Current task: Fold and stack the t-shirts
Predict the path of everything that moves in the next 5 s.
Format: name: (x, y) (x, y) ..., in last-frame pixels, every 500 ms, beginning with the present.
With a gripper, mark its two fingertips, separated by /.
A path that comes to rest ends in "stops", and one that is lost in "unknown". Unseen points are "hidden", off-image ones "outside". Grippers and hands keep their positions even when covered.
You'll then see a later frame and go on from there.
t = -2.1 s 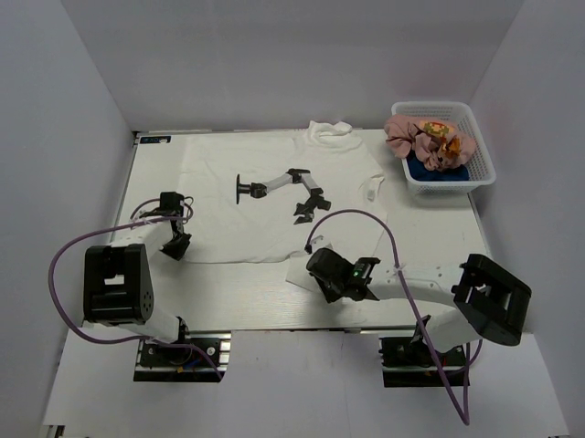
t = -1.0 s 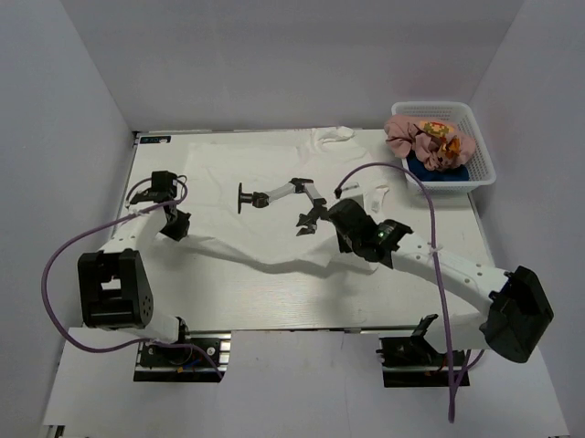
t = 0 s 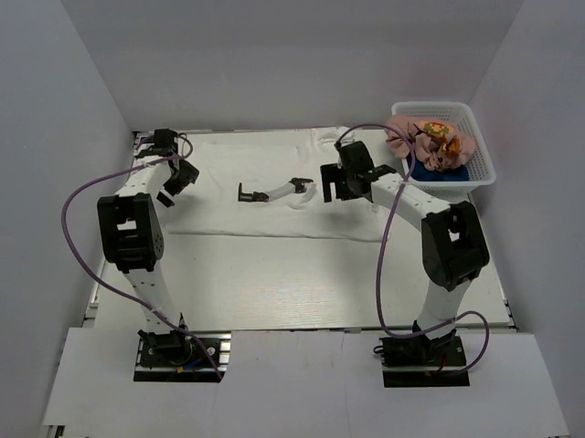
white t-shirt with robot arm print: (281, 186) (281, 186) (281, 186) (282, 201) (284, 229) (285, 238) (285, 238) (285, 238) (285, 238) (284, 241) (284, 245)
robot's left gripper: (173, 203)/(192, 183) (184, 214)/(204, 195) (185, 209)/(205, 192) (190, 214)/(210, 197) (183, 272)/(203, 249) (168, 207)/(187, 185) (167, 205)/(184, 189) (177, 195)/(177, 195) (180, 193)/(180, 193) (181, 196)/(181, 196) (172, 218)/(172, 218)
robot's right gripper: (326, 196)/(352, 193) (307, 189)/(331, 183) (322, 188)/(348, 185) (339, 220)/(364, 223) (352, 264)/(377, 269) (336, 179)/(363, 185) (338, 156)/(363, 159) (342, 153)/(365, 156) (340, 162)/(344, 164) (344, 155)/(344, 155) (362, 183)/(362, 183)

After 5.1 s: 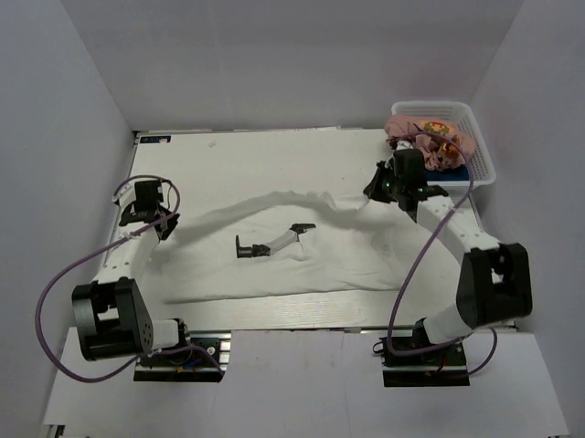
white t-shirt with robot arm print: (283, 245) (286, 253) (288, 257) (287, 258) (278, 254) (272, 242) (289, 237) (296, 236) (299, 233) (298, 225) (298, 224)
robot's left gripper: (170, 226)/(170, 226) (161, 247)/(161, 247) (158, 270)/(165, 252) (173, 247)/(190, 221) (205, 268)/(229, 252) (234, 290)/(264, 284) (267, 289)/(297, 289) (262, 275)/(293, 276) (237, 288)/(268, 284) (232, 291)/(263, 285) (232, 290)/(262, 284)
robot's right gripper: (365, 190)/(365, 190) (388, 220)/(388, 220) (381, 268)/(393, 274) (372, 239)/(397, 249) (348, 244)/(372, 251) (315, 164)/(335, 170) (304, 159)/(324, 162) (306, 174)/(329, 169) (313, 237)/(339, 234) (311, 197)/(336, 198) (320, 192)/(344, 191)

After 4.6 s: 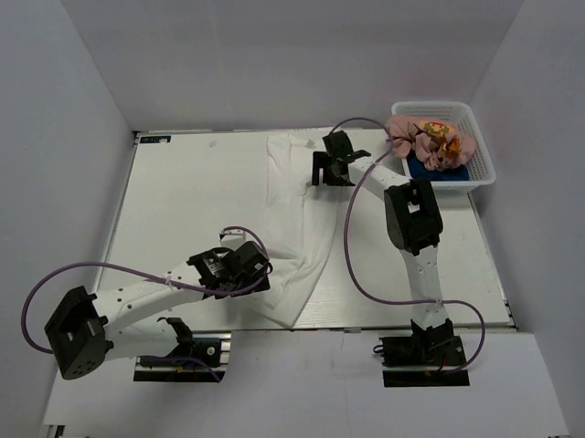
white t-shirt with robot arm print: (298, 224) (298, 224) (298, 224) (298, 224) (298, 225) (297, 224) (298, 214) (297, 202) stops
robot's left gripper: (233, 290)/(264, 284) (227, 289)/(257, 281) (227, 288)/(246, 280) (238, 292)/(238, 292) (240, 306)/(240, 306) (244, 305)/(244, 305) (251, 268)/(251, 268) (261, 206)/(261, 206) (265, 198)/(265, 198) (271, 195)/(271, 195) (265, 193)/(265, 193)
robot's right gripper: (316, 184)/(340, 185) (322, 209)/(347, 206) (304, 278)/(326, 259) (282, 320)/(294, 292) (292, 331)/(296, 319) (294, 321)/(294, 321) (308, 278)/(308, 278) (313, 221)/(313, 221) (315, 210)/(315, 210) (322, 212)/(322, 212) (320, 210)/(320, 210)

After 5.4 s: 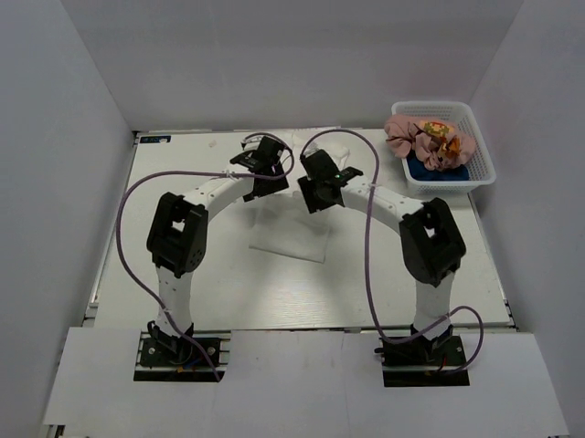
white t-shirt with robot arm print: (298, 197) (298, 197) (298, 197) (298, 197) (299, 197) (298, 209) (297, 216) (295, 209) (296, 209) stops
robot's left gripper: (254, 196)/(278, 188) (231, 209)/(259, 200) (233, 245)/(258, 237) (244, 245)/(258, 241) (255, 244)/(255, 244) (250, 252)/(250, 252) (251, 235)/(251, 235) (254, 193)/(254, 193) (264, 173)/(264, 173) (270, 165)/(276, 163) (260, 180)/(284, 179)
robot's right gripper: (313, 207)/(328, 201) (315, 213)/(341, 206) (311, 261)/(334, 259) (309, 256)/(327, 255) (315, 257)/(317, 257) (317, 266)/(317, 266) (319, 261)/(319, 261) (325, 226)/(325, 226) (330, 206)/(330, 206) (333, 186)/(336, 187) (330, 186)/(351, 191)

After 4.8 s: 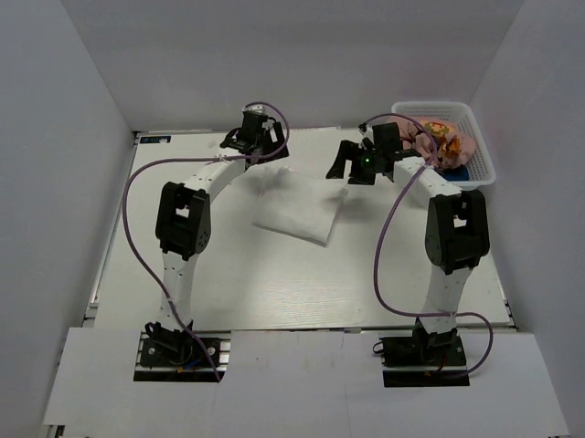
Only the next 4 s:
white t-shirt with robot arm print: (300, 205) (298, 206) (292, 204) (249, 186) (213, 172) (176, 158) (167, 155) (163, 155) (162, 154)
robot's left gripper: (262, 159)/(287, 153) (257, 188)/(282, 191) (270, 184)/(270, 184) (218, 172)/(218, 172) (165, 144)/(165, 144) (142, 147)/(142, 147) (130, 140)/(133, 140) (133, 132)/(159, 128) (211, 168)/(236, 165)
robot's right gripper: (327, 177)/(347, 181) (332, 192)/(353, 195) (339, 195)/(361, 197) (341, 193)/(364, 195) (341, 186)/(364, 188) (341, 186)/(365, 189) (342, 188)/(366, 192) (344, 189)/(368, 192) (351, 209)/(373, 212)

